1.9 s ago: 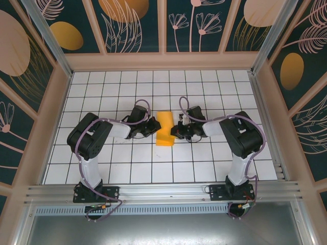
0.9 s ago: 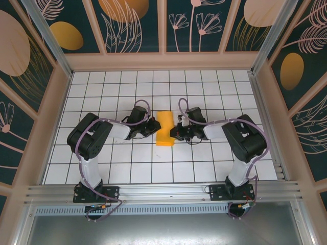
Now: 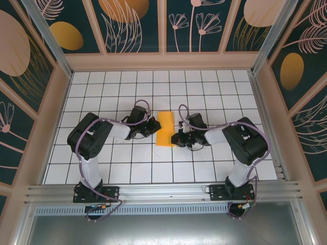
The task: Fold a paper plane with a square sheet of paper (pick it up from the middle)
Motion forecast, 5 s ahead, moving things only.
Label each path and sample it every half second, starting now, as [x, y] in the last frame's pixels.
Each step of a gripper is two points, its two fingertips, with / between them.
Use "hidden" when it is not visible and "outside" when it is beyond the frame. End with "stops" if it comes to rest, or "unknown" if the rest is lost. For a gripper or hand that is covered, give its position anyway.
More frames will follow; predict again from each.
robot's right gripper: [170, 142]/[170, 142] [169, 141]/[169, 141] [169, 144]/[170, 144] [169, 121]/[169, 122] [170, 128]/[170, 128] [170, 120]/[170, 120] [171, 123]/[171, 123] [172, 115]/[172, 115] [172, 119]/[173, 119] [172, 114]/[172, 114] [173, 115]/[173, 116]

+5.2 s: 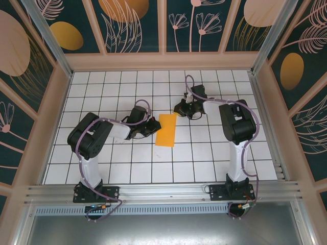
robot's left gripper: [161, 128]/[161, 128] [161, 128]/[161, 128] [161, 128]/[161, 128] [161, 128]/[161, 128] [161, 128]/[161, 128] [158, 123]/[161, 121] [152, 125]/[155, 122] [151, 127]/[155, 125] [153, 129]/[158, 125] [157, 128]/[161, 125] [159, 127]/[162, 125]
robot's right gripper: [173, 112]/[174, 112] [174, 115]/[174, 115] [176, 110]/[176, 111] [171, 140]/[171, 141] [172, 145]/[172, 145] [174, 129]/[178, 132] [170, 125]/[175, 128] [170, 129]/[175, 132] stops

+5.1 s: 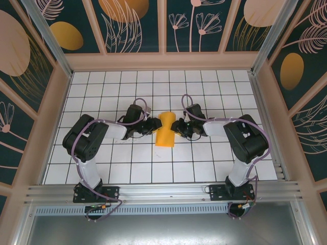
robot's right gripper: [171, 129]/[175, 132] [171, 129]/[175, 132] [171, 129]/[175, 132] [176, 119]/[182, 122] [167, 132]/[174, 131] [158, 147]/[167, 141] [161, 143]/[171, 137] [157, 147]/[168, 140] [154, 147]/[165, 140] [159, 143]/[163, 141] [162, 141]/[163, 140]

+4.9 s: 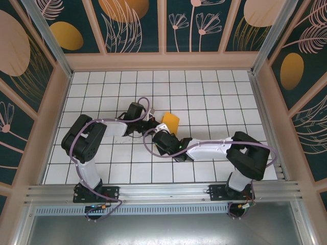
robot's left gripper: [163, 130]/[163, 130] [155, 124]/[161, 120] [154, 129]/[154, 129] [158, 132]/[158, 132] [162, 139]/[162, 139] [163, 146]/[163, 146] stops
robot's right gripper: [162, 140]/[163, 140] [164, 139]/[164, 139] [164, 139]/[165, 138] [166, 140]/[167, 140] [167, 140]/[167, 140] [168, 140]/[169, 140] [170, 138]/[171, 138] stops

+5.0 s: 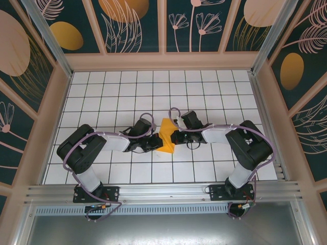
robot's left gripper: [162, 145]/[162, 145] [162, 145]/[162, 145] [162, 145]/[162, 145] [162, 145]/[162, 145] [162, 144]/[162, 144] [160, 143]/[161, 142] [162, 134]/[162, 134] [164, 128]/[164, 128] [165, 129]/[165, 129] [165, 133]/[165, 133] [165, 136]/[165, 136]

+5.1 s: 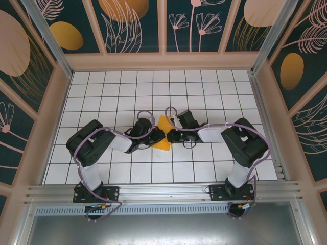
robot's left gripper: [165, 135]/[165, 135] [165, 135]/[165, 135] [165, 135]/[165, 135] [165, 136]/[165, 136] [164, 136]/[164, 136] [164, 136]/[164, 136] [164, 136]/[164, 136] [163, 133]/[164, 133] [161, 134]/[161, 133] [156, 128]/[156, 128] [150, 122]/[151, 122]
robot's right gripper: [168, 138]/[169, 138] [168, 140]/[168, 140] [164, 144]/[164, 144] [166, 147]/[166, 147] [169, 151]/[170, 151] [167, 142]/[167, 142] [166, 145]/[166, 145] stops

